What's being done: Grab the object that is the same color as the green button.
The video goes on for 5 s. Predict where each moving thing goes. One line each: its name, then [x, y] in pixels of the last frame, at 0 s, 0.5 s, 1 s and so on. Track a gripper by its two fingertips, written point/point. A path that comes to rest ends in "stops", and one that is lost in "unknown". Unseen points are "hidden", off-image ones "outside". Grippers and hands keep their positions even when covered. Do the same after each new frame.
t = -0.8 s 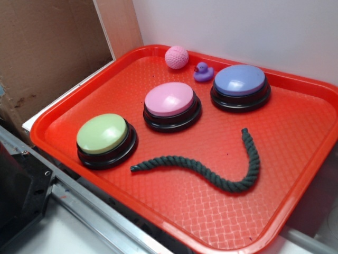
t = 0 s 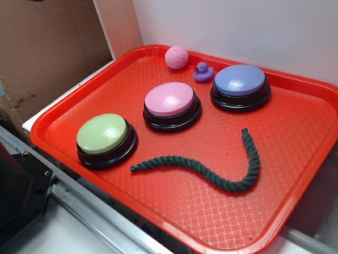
dark green rope: [211, 173] [211, 173] [211, 173] [211, 173] [211, 173] [211, 173] [211, 173] [212, 172] [209, 171] [198, 158] [177, 126]
robot's right gripper: outside outside [160, 7]/[161, 35] [162, 42]/[150, 76] [169, 102]/[149, 135] [164, 161]/[140, 189] [169, 162]/[146, 190] [162, 153]/[146, 185] [157, 158]/[150, 174] [137, 140]/[135, 149] [88, 51]/[93, 57]

